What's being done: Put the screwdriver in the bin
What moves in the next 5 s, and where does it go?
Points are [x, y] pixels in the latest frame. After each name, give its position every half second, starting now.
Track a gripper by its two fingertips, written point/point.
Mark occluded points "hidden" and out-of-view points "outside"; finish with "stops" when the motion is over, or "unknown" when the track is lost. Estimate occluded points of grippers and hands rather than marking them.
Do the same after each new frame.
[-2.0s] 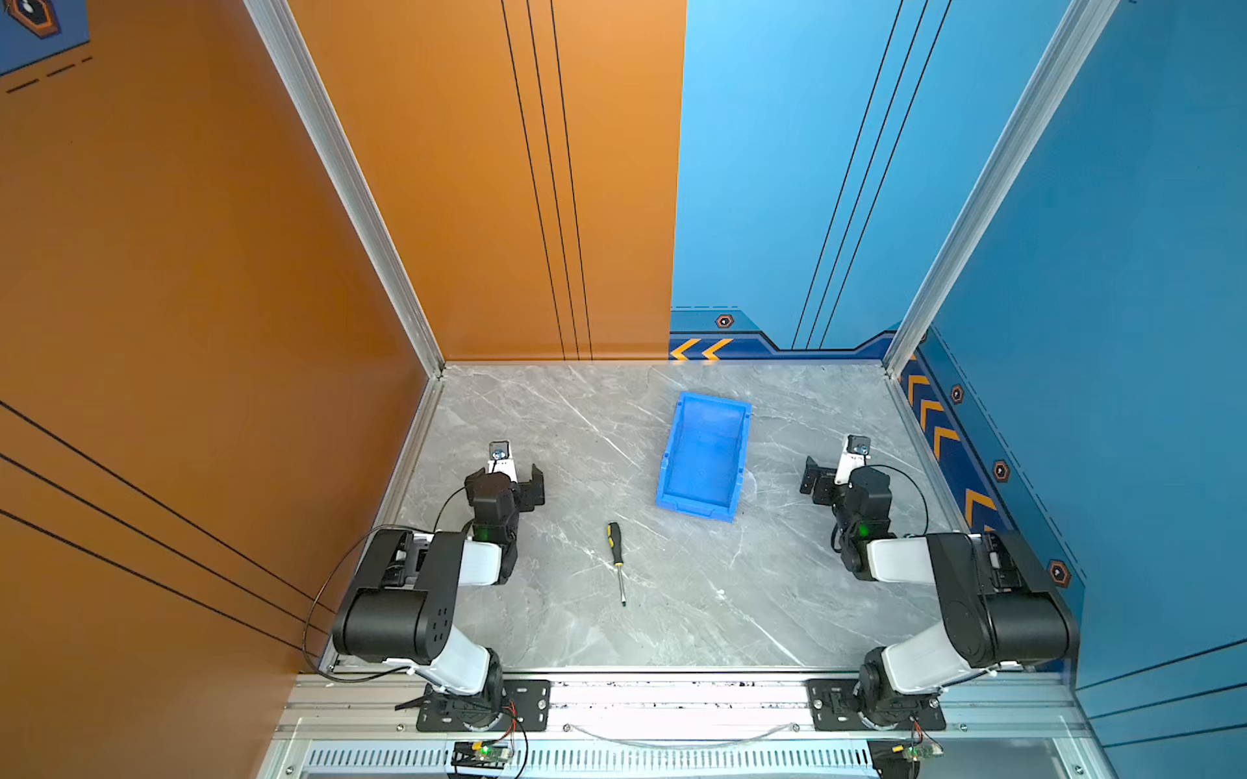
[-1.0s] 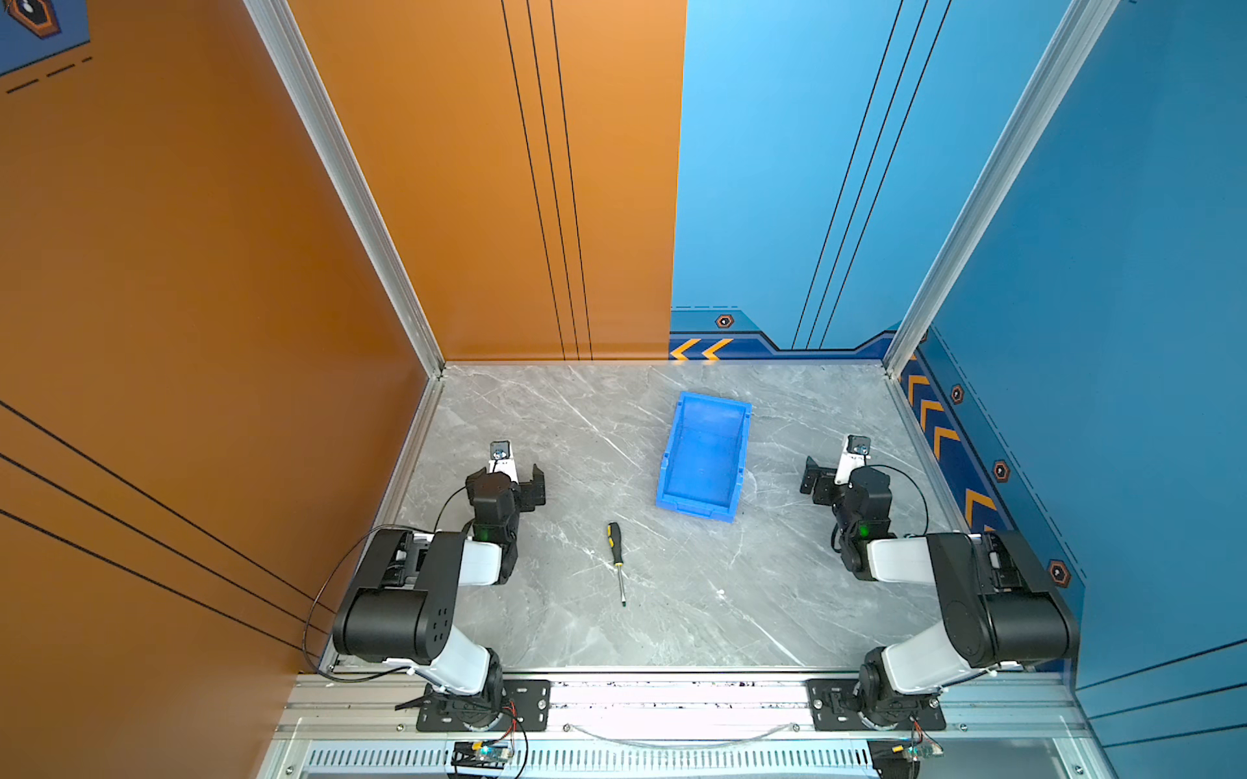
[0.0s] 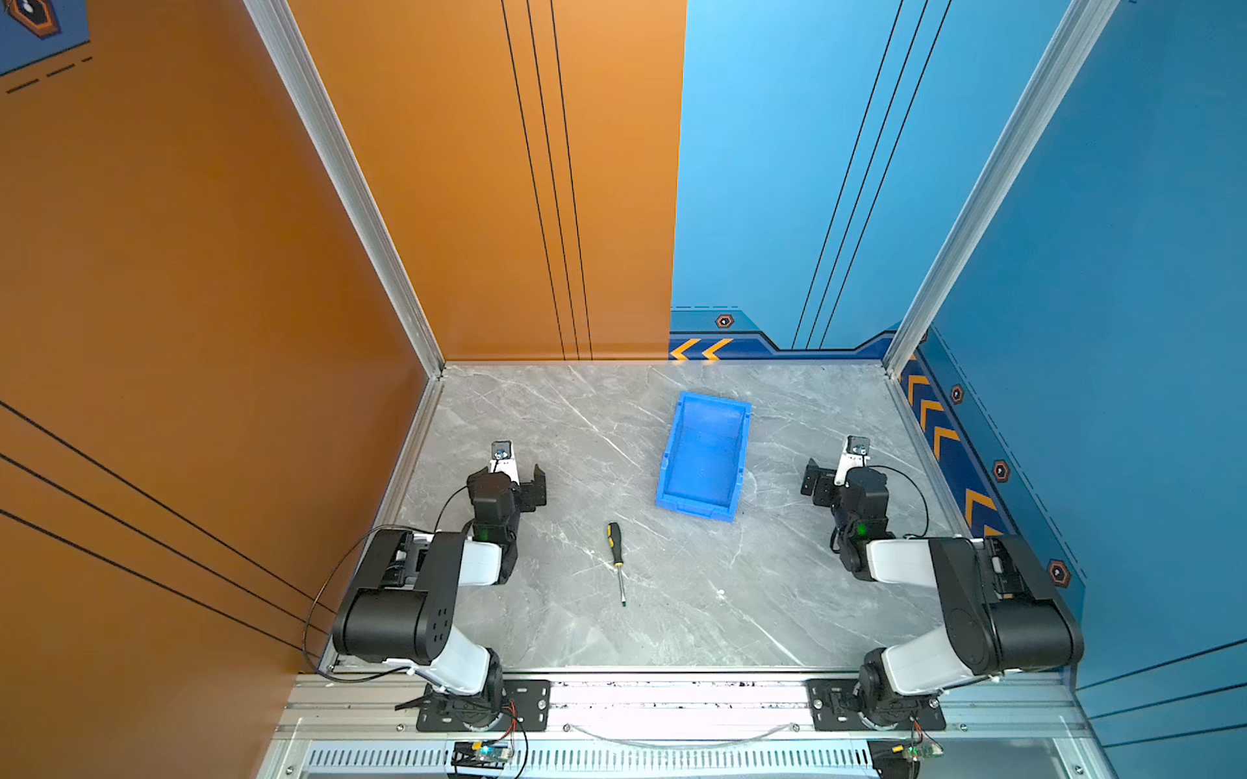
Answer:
black and yellow screwdriver: [618, 559] [618, 559] [618, 559] [618, 559] [618, 559] [617, 559] [616, 559] [618, 541] [635, 497] [652, 459] [674, 450]
robot's left gripper: [491, 470]/[536, 468] [475, 445]/[523, 438] [524, 487]/[571, 481] [579, 523]/[626, 516] [596, 543]/[631, 537] [607, 552]/[627, 548] [611, 551]/[620, 549] [614, 530]/[623, 529] [631, 477]/[640, 476] [650, 442]/[659, 441] [689, 414]/[698, 415]
robot's right gripper: [812, 461]/[861, 468] [809, 453]/[861, 459] [785, 454]/[838, 461] [760, 502]/[814, 500] [757, 521]/[810, 515] [765, 523]/[818, 515] [763, 523]/[816, 516] [759, 515]/[810, 508] [758, 505]/[809, 499] [761, 483]/[811, 482] [770, 471]/[819, 474]

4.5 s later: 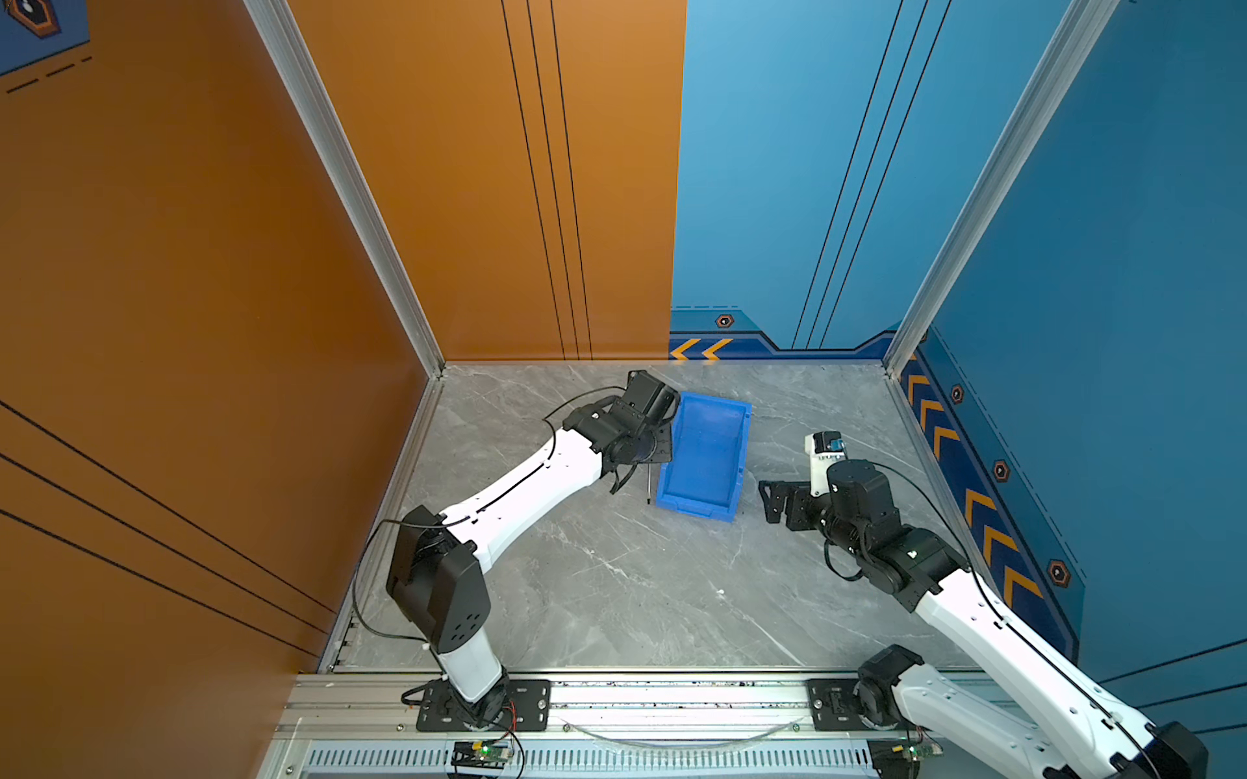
black and yellow screwdriver: [651, 460] [673, 450] [694, 441] [703, 443] [701, 450] [702, 455] [704, 460] [705, 462] [706, 464] stops
robot's left gripper: [648, 444]/[657, 444] [686, 416]/[695, 416] [702, 422]/[710, 423] [704, 435]/[712, 436] [702, 444]/[710, 445] [700, 451]/[708, 452] [699, 456]/[707, 457] [698, 463]/[705, 464] [697, 464]/[705, 465] [688, 461]/[716, 465] [688, 441]/[732, 447]

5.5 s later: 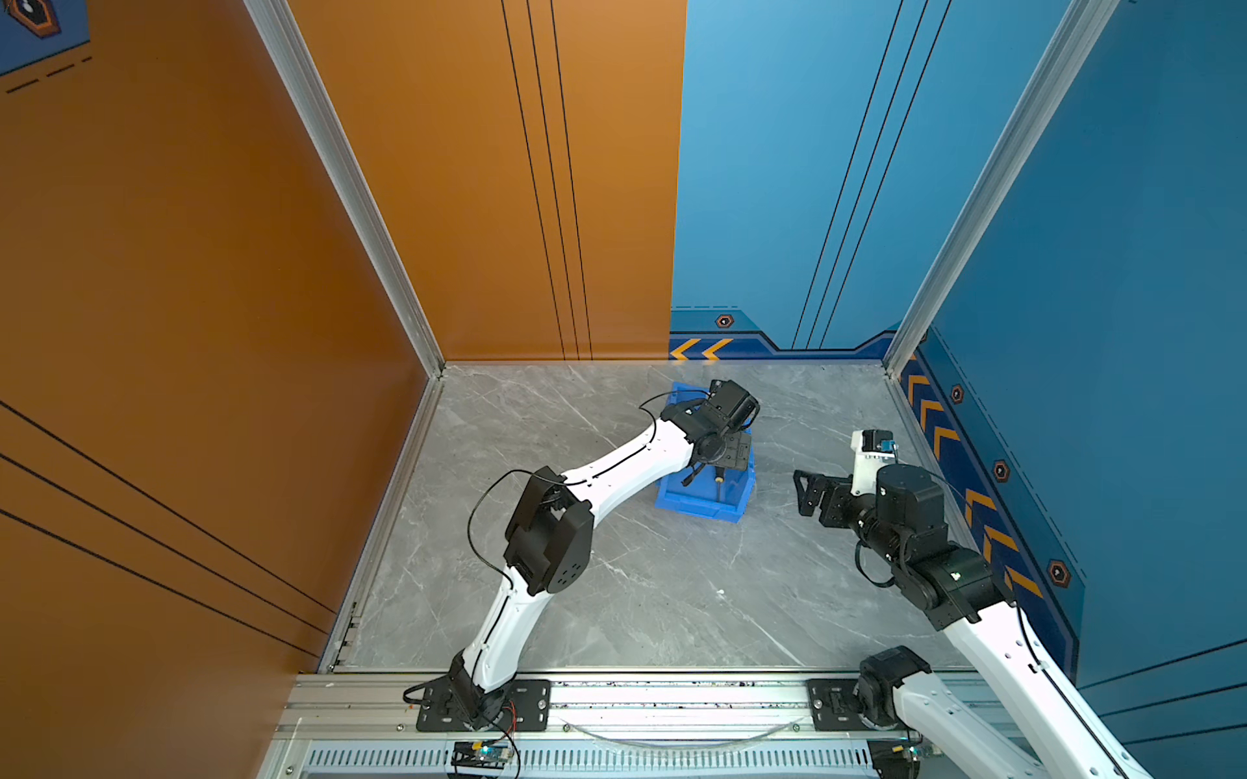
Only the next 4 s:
robot's left gripper: [692, 444]/[738, 452] [687, 467]/[730, 473] [693, 478]/[713, 482] [694, 470]/[716, 473] [691, 455]/[716, 460] [607, 462]/[660, 472] [490, 493]/[542, 485] [460, 503]/[509, 496] [484, 479]/[530, 475]
robot's right gripper: [796, 474]/[847, 479] [808, 477]/[859, 482] [808, 477]/[859, 483] [808, 479]/[859, 485] [810, 480]/[861, 486] [816, 492]/[868, 500] [825, 496]/[879, 509] [817, 505]/[870, 510] [811, 470]/[859, 476]

